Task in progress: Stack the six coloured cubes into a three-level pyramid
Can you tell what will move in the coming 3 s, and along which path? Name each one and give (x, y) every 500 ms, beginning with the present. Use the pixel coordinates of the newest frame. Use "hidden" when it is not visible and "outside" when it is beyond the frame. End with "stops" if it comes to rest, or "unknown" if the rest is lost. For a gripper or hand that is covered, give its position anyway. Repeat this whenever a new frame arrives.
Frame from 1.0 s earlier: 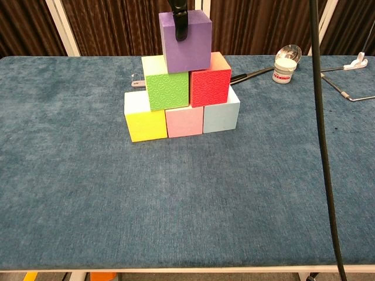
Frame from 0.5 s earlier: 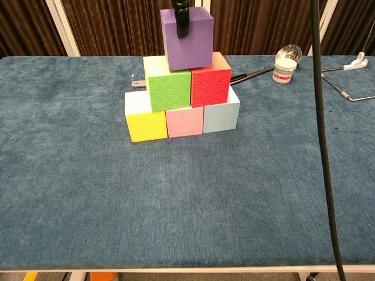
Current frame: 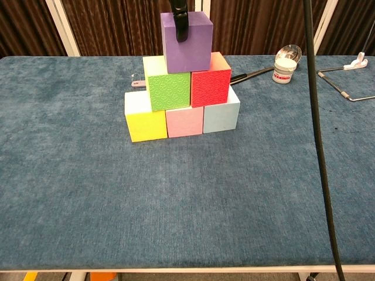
robot's right hand: (185, 20) (186, 22) (178, 20) (175, 13) outside outside outside

